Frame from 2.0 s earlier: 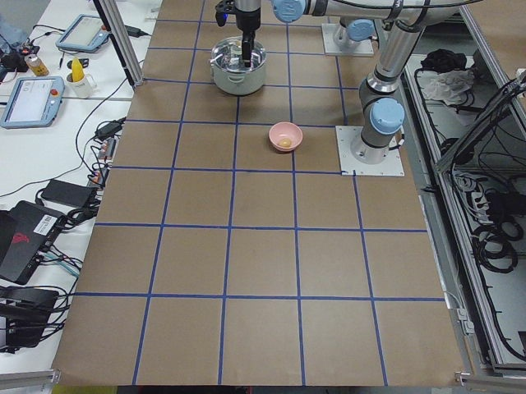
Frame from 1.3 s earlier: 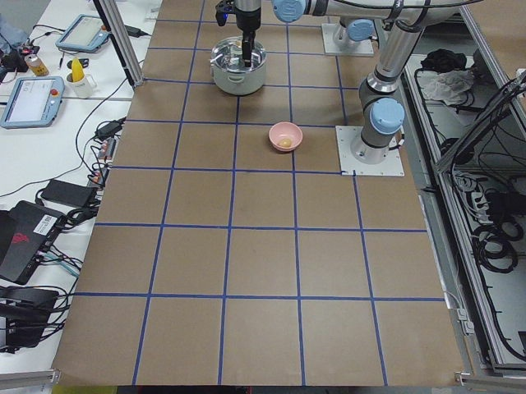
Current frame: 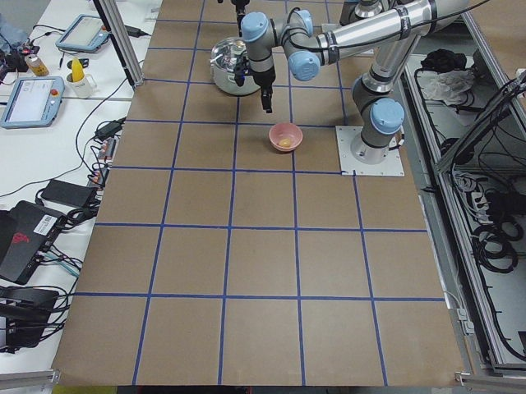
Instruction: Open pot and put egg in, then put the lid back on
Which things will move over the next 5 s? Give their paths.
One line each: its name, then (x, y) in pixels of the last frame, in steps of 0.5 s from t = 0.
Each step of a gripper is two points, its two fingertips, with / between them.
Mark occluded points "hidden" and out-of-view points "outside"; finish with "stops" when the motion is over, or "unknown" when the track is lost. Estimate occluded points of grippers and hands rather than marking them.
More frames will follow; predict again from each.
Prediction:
glass pot lid: (238, 54) (238, 54) (238, 54) (238, 54) (238, 54) (238, 54) (238, 51) (239, 38) (239, 24) (243, 14) (247, 5)
robot's left gripper: (270, 112)/(270, 94) (280, 134)/(278, 116) (285, 142)/(284, 125) (289, 143)/(287, 126) (290, 143)/(288, 126) (290, 143)/(288, 126) (290, 143)/(288, 126) (285, 143)/(283, 126) stops
robot's right gripper: (242, 36)/(241, 24) (246, 46)/(244, 35) (245, 50)/(244, 39) (244, 51)/(242, 41) (243, 51)/(242, 42) (241, 52)/(239, 43) (241, 51)/(240, 44) (242, 47)/(241, 41) (242, 23)/(240, 17) outside outside

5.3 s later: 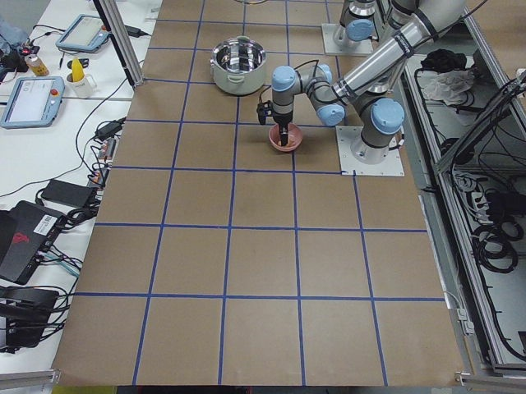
brown egg: (284, 143) (283, 143) (282, 143) (281, 142) (280, 140) (279, 140) (278, 138) (273, 132) (268, 126) (256, 97) (242, 60)
robot's left gripper: (284, 145)/(282, 128) (285, 146)/(283, 129) (287, 147)/(285, 130) (287, 146)/(286, 131) (287, 144)/(286, 136) (286, 144)/(285, 136) (287, 144)/(286, 136) (285, 140)/(284, 132) (277, 131)/(277, 123) (262, 105)/(261, 96) (248, 60)/(248, 52)

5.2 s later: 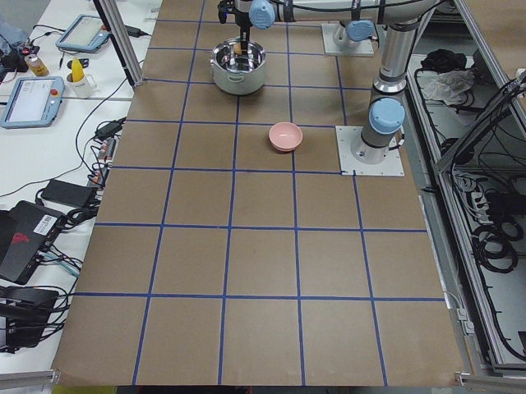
brown egg: (238, 48) (230, 50) (234, 60) (237, 67) (235, 68) hidden hidden hidden hidden hidden hidden
glass pot lid: hidden hidden hidden hidden hidden (250, 4) (248, 16) (246, 28) (243, 36) (239, 44) (239, 49)
robot's left gripper: (245, 54)/(245, 46) (237, 55)/(238, 48) (234, 54)/(237, 42) (239, 45)/(244, 29) (248, 64)/(252, 47) (250, 75)/(254, 57) stops
robot's right gripper: outside outside outside outside outside outside (251, 8)/(247, 2) (250, 24)/(245, 19) (245, 33)/(240, 27) (244, 38)/(239, 33) (244, 42)/(239, 37)

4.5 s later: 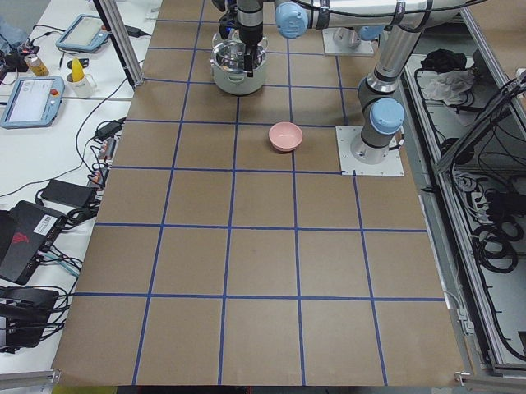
robot's right gripper: (244, 38)/(239, 33) (244, 43)/(239, 37) (243, 45)/(238, 40) (243, 46)/(238, 41) (243, 48)/(238, 43) (243, 48)/(238, 43) (243, 48)/(238, 43) (243, 49)/(238, 44) (243, 48)/(236, 42) (245, 38)/(234, 28) (245, 6)/outside

